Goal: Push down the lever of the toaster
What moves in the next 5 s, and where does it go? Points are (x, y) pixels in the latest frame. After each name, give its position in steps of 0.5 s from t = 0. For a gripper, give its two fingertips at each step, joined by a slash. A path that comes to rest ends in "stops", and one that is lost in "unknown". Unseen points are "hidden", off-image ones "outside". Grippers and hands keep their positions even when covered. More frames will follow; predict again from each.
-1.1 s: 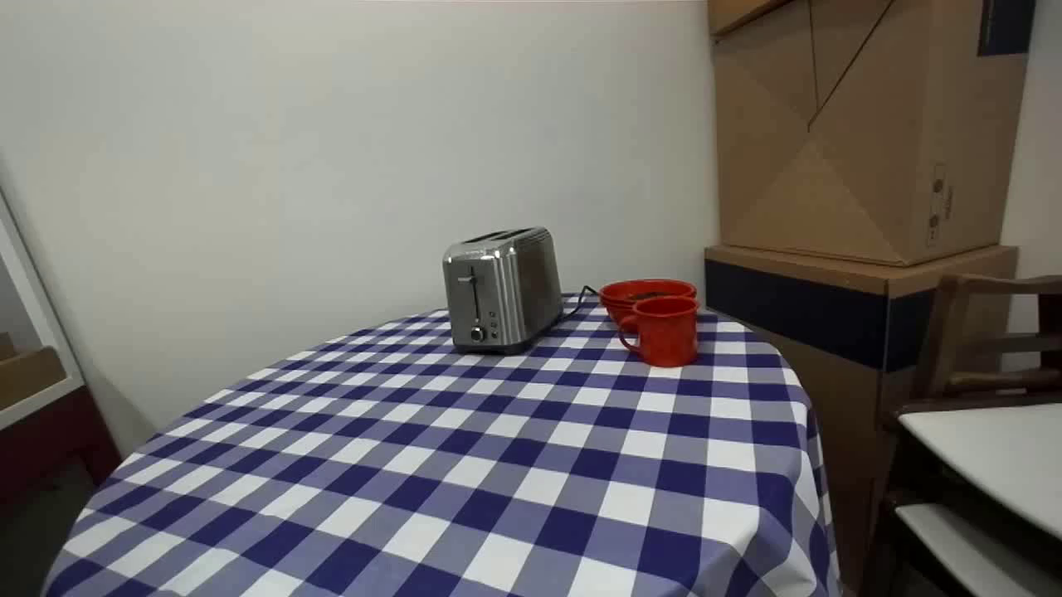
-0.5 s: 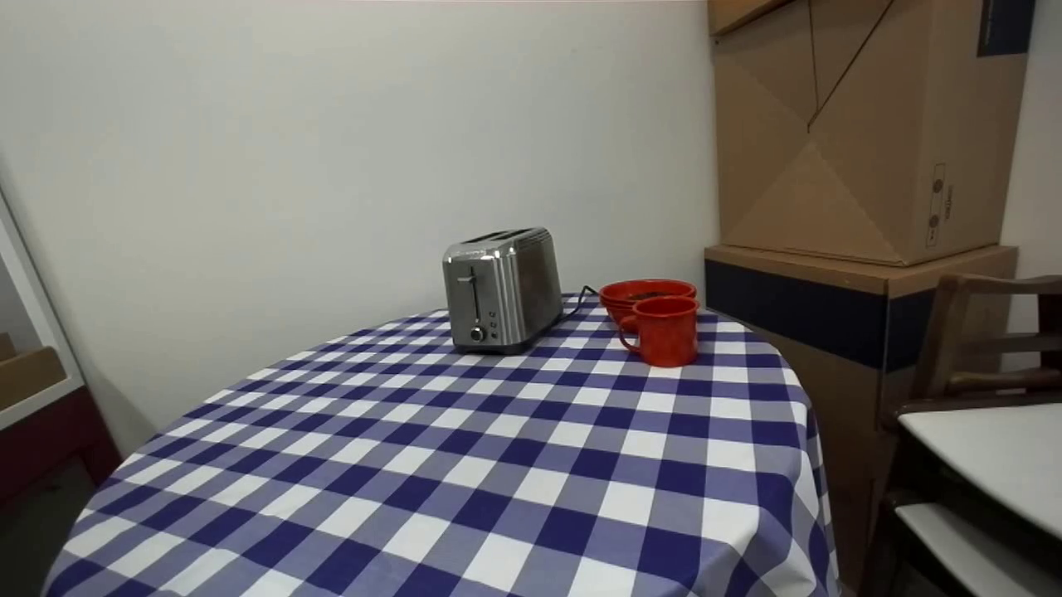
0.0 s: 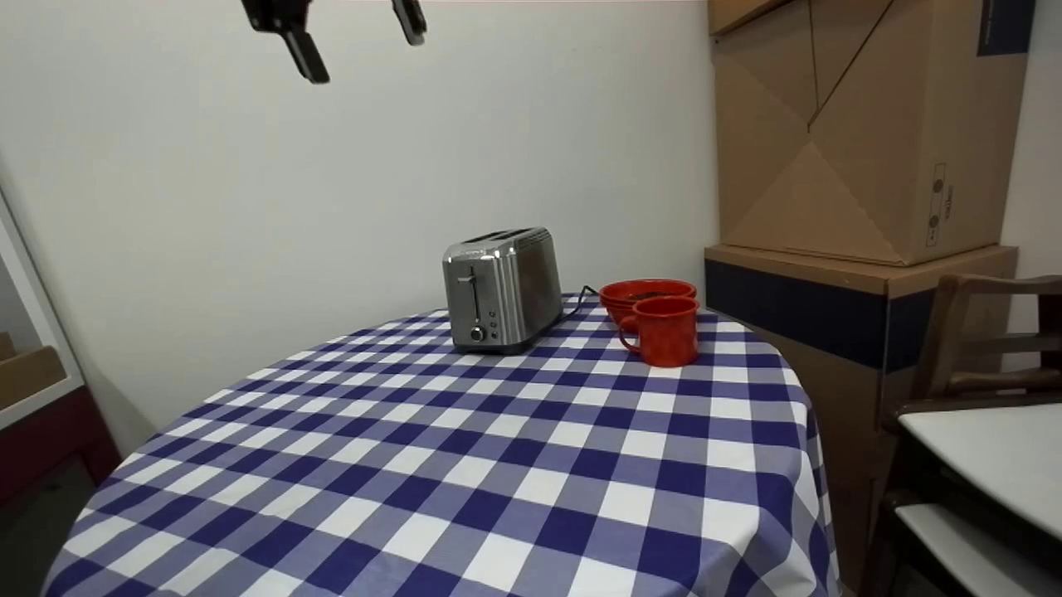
toaster lever: (465, 280) (465, 280) (465, 280) (465, 282) (466, 286) (467, 292) (470, 310) stops
gripper: (418, 45)/(330, 82) (479, 153)/(414, 174) (459, 224)/(433, 230) (463, 251)/(462, 251) (470, 268)/(469, 268) (469, 285)/(468, 285) (472, 309)/(471, 309) (472, 312)/(472, 312) (462, 310)/(461, 310) (433, 249)/(431, 250) (397, 214)/(359, 219)

